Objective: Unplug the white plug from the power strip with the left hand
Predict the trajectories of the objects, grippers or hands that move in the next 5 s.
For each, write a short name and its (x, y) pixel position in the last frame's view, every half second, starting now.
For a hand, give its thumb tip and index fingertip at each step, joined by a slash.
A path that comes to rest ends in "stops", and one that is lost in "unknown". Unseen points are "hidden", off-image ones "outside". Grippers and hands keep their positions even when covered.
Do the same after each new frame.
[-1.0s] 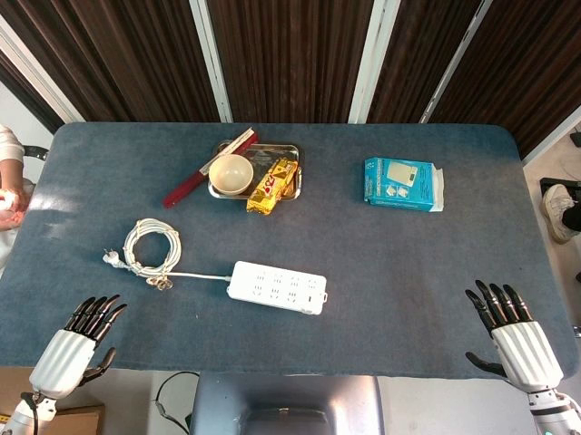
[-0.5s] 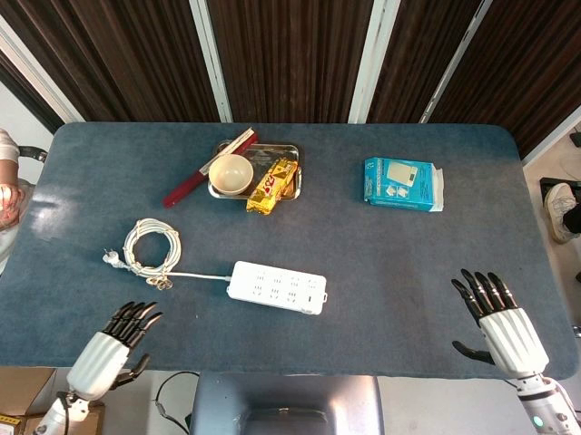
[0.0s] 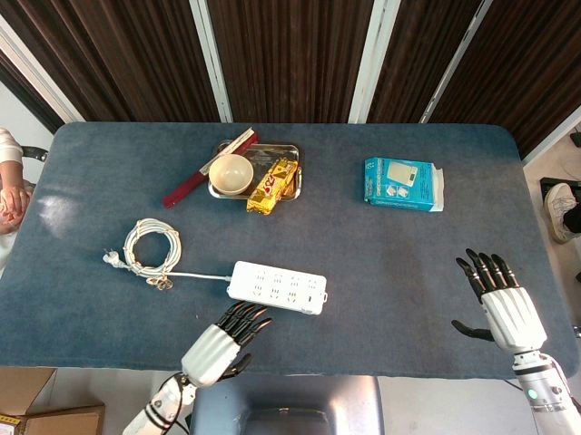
left robot hand: (251, 354)/(272, 319) (291, 323)/(312, 287) (307, 322)/(330, 286) (314, 317)/(333, 286) (310, 316)/(330, 282) (309, 316)/(330, 282) (312, 318)/(328, 294) (302, 318)/(319, 294) (300, 319)/(314, 294) stops
right robot hand: (452, 322)/(457, 258) (461, 314)/(469, 251) (464, 314)/(472, 249) (472, 313)/(483, 247) (474, 313)/(485, 248) (476, 314)/(487, 249) (470, 316)/(480, 251) (415, 310)/(399, 254) (379, 314)/(357, 271) (353, 316)/(330, 280) (343, 313)/(320, 283)

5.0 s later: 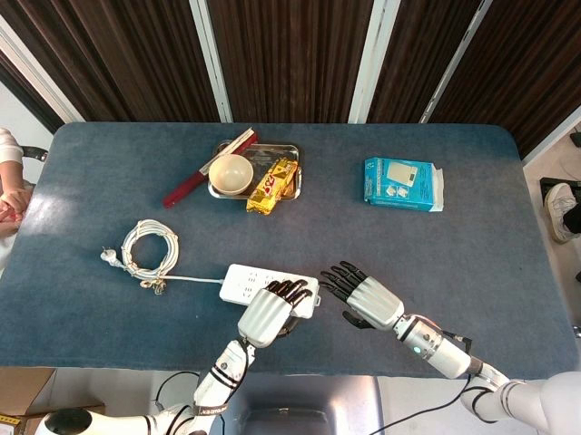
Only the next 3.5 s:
white plug adapter: (303, 304) (303, 305) (300, 309) (299, 313) (296, 314) (280, 301) (225, 282) (186, 267)
white power strip: (270, 291) (271, 294) (267, 298) (265, 303) (261, 314) stops
left robot hand: (299, 318)/(312, 294) (299, 320)/(313, 295) (300, 322)/(312, 298) (300, 326)/(310, 303) (297, 324)/(306, 299) (281, 312)/(293, 288) (228, 294)/(235, 269) (186, 283)/(191, 250)
right robot hand: (343, 313)/(320, 283) (338, 314)/(313, 284) (331, 318)/(305, 286) (331, 318)/(302, 295) (327, 324)/(300, 304) (342, 306)/(315, 281) (390, 300)/(364, 268) (420, 304)/(396, 267)

